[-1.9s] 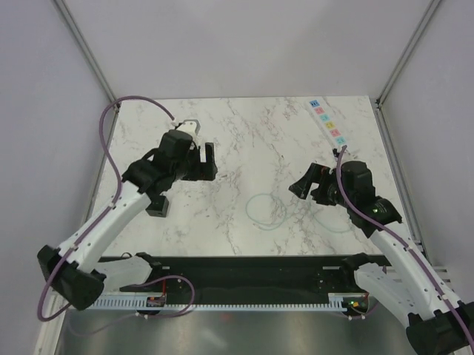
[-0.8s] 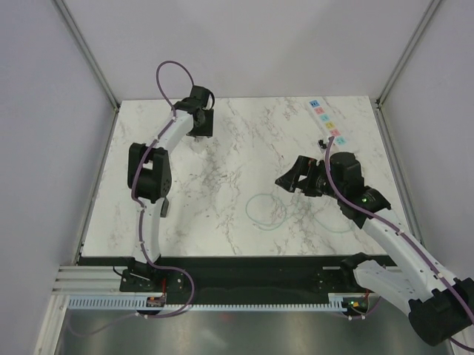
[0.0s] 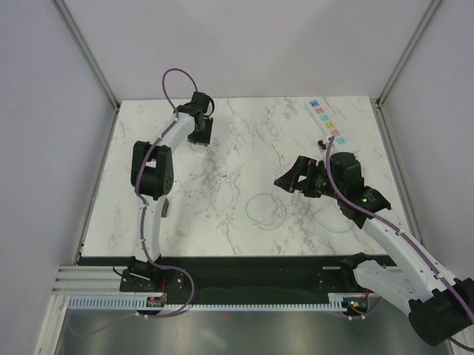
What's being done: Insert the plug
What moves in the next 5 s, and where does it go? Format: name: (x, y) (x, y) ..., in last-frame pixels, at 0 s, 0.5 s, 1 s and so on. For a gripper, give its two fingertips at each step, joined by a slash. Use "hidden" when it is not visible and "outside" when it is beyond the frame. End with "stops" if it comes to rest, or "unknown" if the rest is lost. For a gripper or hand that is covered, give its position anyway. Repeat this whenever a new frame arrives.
white charger plug: (198, 144) (222, 137) (241, 145) (253, 152) (257, 155) (258, 157) (258, 157) (258, 157) (291, 147) (325, 137) (344, 134)
robot's left gripper: (198, 144)/(207, 145) (222, 136)/(229, 134) (249, 151)/(250, 150) (258, 154)/(258, 153) (260, 155)/(260, 153) (261, 157)/(261, 156) (261, 156)/(261, 155) (261, 157)/(260, 156) (231, 133)/(236, 126) (206, 166)/(225, 163) (199, 175)/(220, 175)
robot's right gripper: (275, 182)/(293, 185) (270, 173)/(287, 177) (265, 156)/(269, 155) (260, 161)/(261, 158) (258, 161)/(258, 161) (260, 165)/(260, 164) (260, 165)/(259, 163) (258, 165)/(258, 163) (268, 151)/(273, 152) (324, 132)/(332, 138) (346, 133)/(352, 139)

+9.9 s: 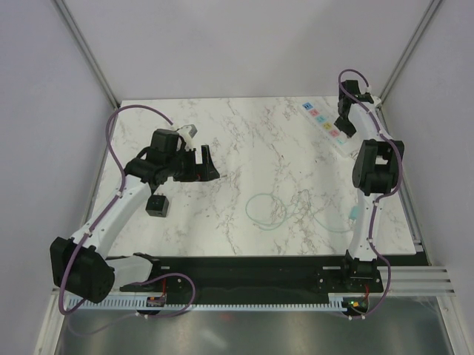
white charger plug: (344, 135) (345, 137) (348, 145) (350, 151) hidden (350, 151) hidden hidden (350, 151) stops
teal charger plug: (358, 214) (358, 214) (358, 214) (358, 214) (358, 214) (358, 214) (358, 214) (357, 214) (338, 211) (281, 203) (281, 203)
white power strip with coloured sockets: (327, 129) (327, 130) (326, 139) (325, 147) stops
thin teal cable: (293, 212) (293, 212) (293, 212) (293, 212) (293, 212) (293, 212) (292, 212) (286, 212) (257, 206) (224, 205) (224, 205)
robot's left gripper: (197, 176)/(218, 175) (196, 175)/(218, 175) (195, 173)/(217, 173) (195, 174)/(217, 174) (207, 178)/(228, 182) (247, 186)/(264, 194) (299, 195)/(311, 202) (290, 214)/(290, 214) (251, 207)/(251, 207) (206, 197)/(226, 197) (250, 182)/(270, 188)
robot's right gripper: (342, 136)/(348, 141) (342, 136)/(348, 141) (343, 141)/(349, 146) (345, 151)/(351, 157) (337, 168)/(358, 180) (341, 159)/(365, 173) (333, 164)/(354, 178) (326, 161)/(345, 174) (318, 188)/(335, 199) (318, 200)/(334, 210) (325, 178)/(343, 189)

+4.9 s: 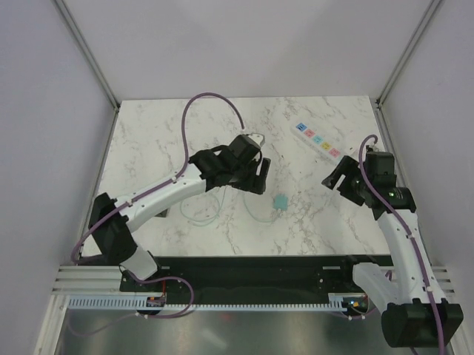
teal charger plug: (281, 203) (281, 203) (281, 203) (281, 202) (287, 187) (292, 166) (287, 164) (286, 159) (284, 158) (284, 155) hidden
thin teal cable: (224, 205) (224, 205) (224, 205) (224, 205) (226, 204) (227, 198) (230, 197) (230, 196) (230, 196) (230, 196) (246, 191)
robot's left gripper: (243, 183)/(264, 189) (269, 197)/(288, 203) (273, 203)/(291, 208) (277, 202)/(288, 204) (284, 194)/(293, 191) (293, 163)/(296, 154) (290, 166)/(292, 156) (287, 161)/(288, 151) (285, 162)/(287, 152) (283, 167)/(286, 146) (251, 156)/(257, 138)
robot's right gripper: (323, 182)/(341, 192) (331, 172)/(349, 183) (331, 173)/(349, 184) (330, 174)/(348, 185) (322, 164)/(338, 176) (295, 144)/(311, 148) (285, 153)/(299, 154) (285, 158)/(299, 159) (278, 160)/(289, 161) (280, 158)/(287, 158) (298, 140)/(306, 141)

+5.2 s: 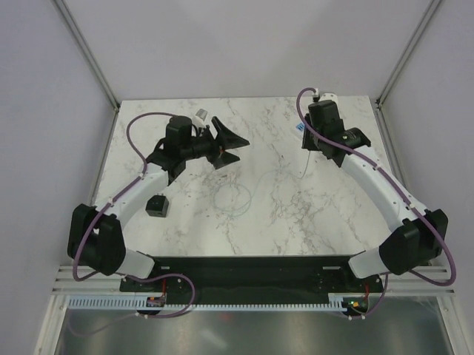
thin teal cable: (254, 188) (267, 183) (275, 180) (284, 177) stops
robot's left gripper: (239, 157)/(249, 143) (221, 163)/(237, 161) (210, 174)/(229, 175) stops
robot's right gripper: (306, 140)/(313, 141) (312, 139)/(318, 135) (322, 143)/(327, 139) (335, 144)/(340, 140) (331, 147)/(335, 143) (330, 144)/(334, 140) (328, 144)/(332, 140) (327, 145)/(331, 141) stops

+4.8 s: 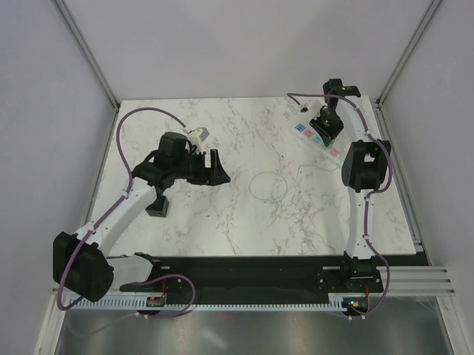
white power strip with coloured sockets: (324, 147) (324, 147) (325, 147) (325, 146) (324, 145) (324, 145) (324, 144) (326, 144) (331, 143) stops
robot's left gripper: (211, 177)/(229, 179) (210, 177)/(229, 178) (210, 176)/(228, 178) (211, 176)/(229, 178) (209, 175)/(227, 177) (201, 176)/(220, 178) (199, 177)/(218, 179) (198, 180)/(218, 181) stops
robot's right gripper: (326, 147)/(330, 144) (326, 147)/(330, 143) (326, 145)/(330, 141) (319, 145)/(328, 137) (316, 143)/(328, 134) (318, 138)/(331, 128) (323, 137)/(328, 133) (326, 133)/(327, 133) (333, 132)/(333, 132) (337, 132)/(338, 132) (337, 132)/(337, 132)

